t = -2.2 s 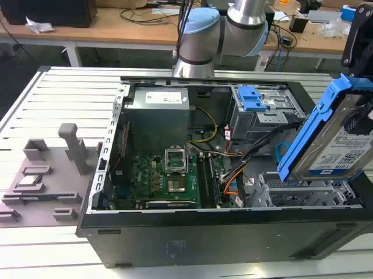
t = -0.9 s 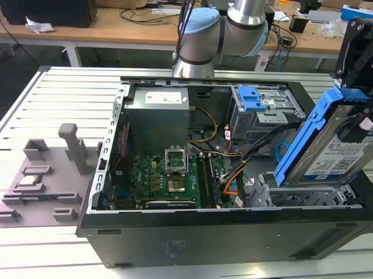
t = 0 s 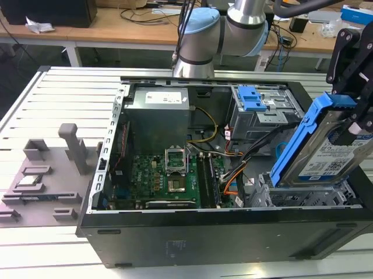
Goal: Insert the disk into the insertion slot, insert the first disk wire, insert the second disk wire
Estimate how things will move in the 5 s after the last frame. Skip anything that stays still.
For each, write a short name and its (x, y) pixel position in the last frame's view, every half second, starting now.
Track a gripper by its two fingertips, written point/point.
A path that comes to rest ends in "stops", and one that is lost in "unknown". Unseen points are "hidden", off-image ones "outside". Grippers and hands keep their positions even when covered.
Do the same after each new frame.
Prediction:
hard disk in blue caddy: (333, 144) (330, 144) (328, 144) (325, 144) (324, 146) (323, 148) (321, 151) (319, 155) (315, 159) (312, 161) (311, 163)
black two-finger gripper: (341, 142)/(337, 135) (337, 142)/(333, 135) (333, 142)/(329, 135) (329, 142)/(325, 135) (329, 143)/(325, 137) (328, 146)/(324, 139) (325, 149)/(321, 142) (322, 154)/(318, 147) (318, 158)/(315, 151) (315, 161)/(312, 154) (313, 164)/(310, 157)

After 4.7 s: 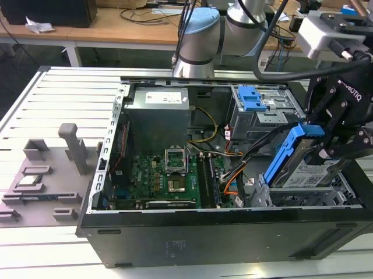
hard disk in blue caddy: (311, 162) (310, 163) (306, 169) (297, 180) (289, 192) stops
black two-finger gripper: (314, 163)/(311, 156) (313, 165)/(309, 158) (311, 165)/(308, 157) (310, 162)/(305, 152) (308, 160)/(303, 148) (308, 159)/(303, 147) (308, 159)/(304, 147) (313, 159)/(308, 147) (319, 158)/(314, 146) (317, 151)/(312, 139) (313, 144)/(309, 133)

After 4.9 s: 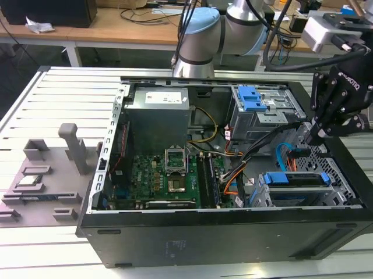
black two-finger gripper: (314, 144)/(309, 133) (312, 146)/(308, 135) (311, 148)/(307, 137) (310, 150)/(306, 138) (309, 152)/(305, 141) (308, 156)/(303, 144) (306, 159)/(301, 148) (304, 158)/(302, 151) (304, 157)/(302, 152) (304, 158)/(302, 153) (307, 164)/(305, 159)

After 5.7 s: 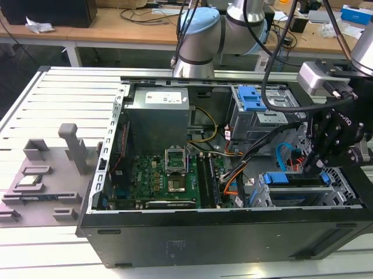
black two-finger gripper: (311, 173)/(309, 167) (312, 174)/(310, 168) (311, 175)/(310, 170) (311, 176)/(309, 170) (311, 177)/(308, 169) (317, 168)/(313, 158) (322, 160)/(317, 148) (326, 156)/(321, 145) (327, 156)/(322, 144) stops

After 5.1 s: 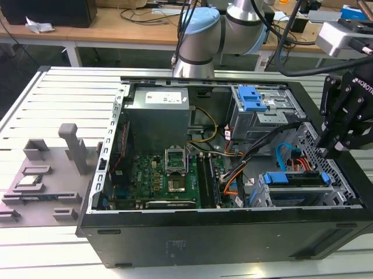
blue SATA data cable: (286, 154) (286, 154) (286, 154) (286, 154) (286, 155) (286, 157) (287, 159) (288, 160) stops
black two-finger gripper: (330, 157)/(322, 143) (316, 158)/(309, 144) (302, 159)/(296, 146) (293, 158)/(289, 148) (292, 156)/(290, 151) (293, 162)/(291, 157) (294, 168)/(293, 162) (295, 174)/(294, 169) (298, 174)/(296, 169) stops

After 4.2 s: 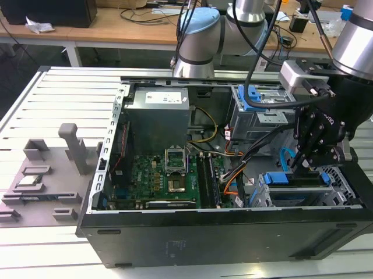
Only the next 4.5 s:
black two-finger gripper: (298, 174)/(297, 169) (298, 174)/(297, 169) (299, 174)/(297, 169) (299, 175)/(297, 170) (298, 176)/(297, 170) (298, 176)/(297, 171) (301, 172)/(299, 166) (305, 165)/(302, 157) (309, 157)/(305, 149) (312, 150)/(308, 141)

